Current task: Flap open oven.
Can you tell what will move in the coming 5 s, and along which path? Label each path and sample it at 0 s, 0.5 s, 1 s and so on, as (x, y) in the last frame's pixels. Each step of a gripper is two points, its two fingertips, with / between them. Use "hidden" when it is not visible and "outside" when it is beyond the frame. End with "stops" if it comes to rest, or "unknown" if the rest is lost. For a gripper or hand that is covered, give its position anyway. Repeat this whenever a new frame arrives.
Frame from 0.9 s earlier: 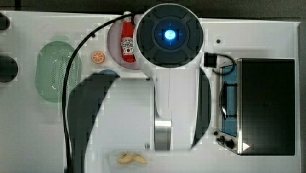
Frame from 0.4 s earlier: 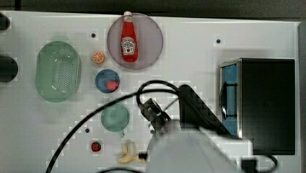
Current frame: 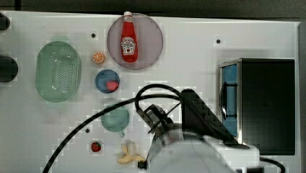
blue oven door with black handle: (229, 100) (229, 100) (229, 100) (229, 100) (229, 100) (229, 100) (229, 100) (229, 100) (228, 100) (219, 100) (208, 99)
gripper: (177, 137)/(161, 117) (174, 128)/(167, 119) (196, 122)/(187, 117) (228, 114)/(219, 110) (234, 109)/(226, 107) (236, 108)/(228, 106) (237, 103)/(230, 102) (239, 105)/(231, 104) (231, 103)/(223, 102) (219, 99)/(212, 99) (195, 97)/(190, 97)

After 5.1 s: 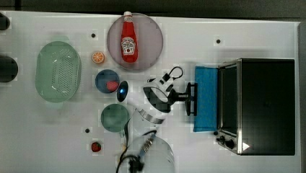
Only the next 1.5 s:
gripper: (190, 99)/(185, 99) (186, 102)/(181, 103) (185, 102)/(180, 100) (164, 91)/(160, 85)

